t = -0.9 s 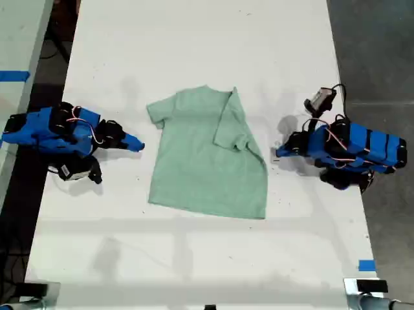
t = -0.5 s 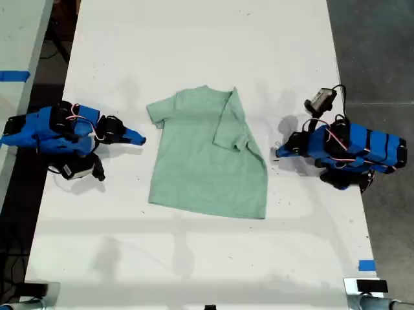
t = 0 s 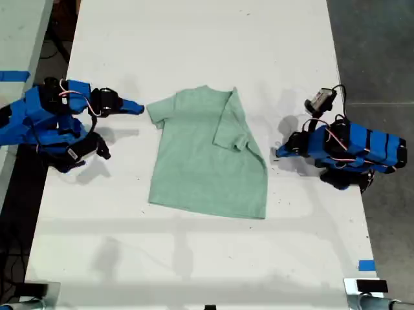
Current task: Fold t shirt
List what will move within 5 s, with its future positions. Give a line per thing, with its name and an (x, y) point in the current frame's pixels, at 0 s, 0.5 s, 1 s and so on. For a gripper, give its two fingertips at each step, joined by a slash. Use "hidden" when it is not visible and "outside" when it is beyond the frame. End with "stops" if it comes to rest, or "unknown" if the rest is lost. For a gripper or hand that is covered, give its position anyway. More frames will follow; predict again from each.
light green t-shirt: (208, 156) (208, 156) (203, 152) stops
robot's left gripper: (144, 114)/(145, 113) (147, 101)/(158, 102) (149, 102)/(150, 102) (160, 88)/(160, 88) (202, 114)/(208, 114) (152, 80)/(152, 80) (147, 130)/(147, 130) stops

